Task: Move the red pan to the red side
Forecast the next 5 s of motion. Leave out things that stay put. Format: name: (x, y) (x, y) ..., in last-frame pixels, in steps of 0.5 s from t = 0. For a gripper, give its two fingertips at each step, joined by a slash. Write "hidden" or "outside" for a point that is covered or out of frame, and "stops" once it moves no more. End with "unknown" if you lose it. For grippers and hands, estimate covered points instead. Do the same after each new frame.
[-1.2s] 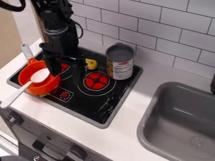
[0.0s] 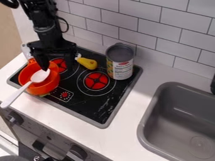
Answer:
red pan with gray handle: (38, 74) (38, 74) (38, 74) (40, 73) (40, 74) (47, 79) (54, 83) (68, 87) (83, 90) (86, 91) (86, 92)
white plastic spoon: (27, 86) (27, 86) (27, 85) (27, 84) (27, 85) (36, 89) (45, 93) (59, 97) (73, 100) (77, 103) (77, 105)
small green toy food: (43, 94) (43, 94) (43, 94) (45, 94) (46, 94) (54, 99) (62, 103) (77, 107) (93, 109) (97, 111) (98, 113)
black robot gripper: (45, 70)/(70, 70) (49, 77)/(74, 75) (53, 79)/(72, 77) (56, 78)/(66, 77) (56, 78)/(64, 78) (64, 81)/(72, 81) (72, 85)/(80, 85) (87, 89)/(94, 89) (102, 92)/(109, 92) (103, 94)/(113, 95) (100, 95)/(116, 94)

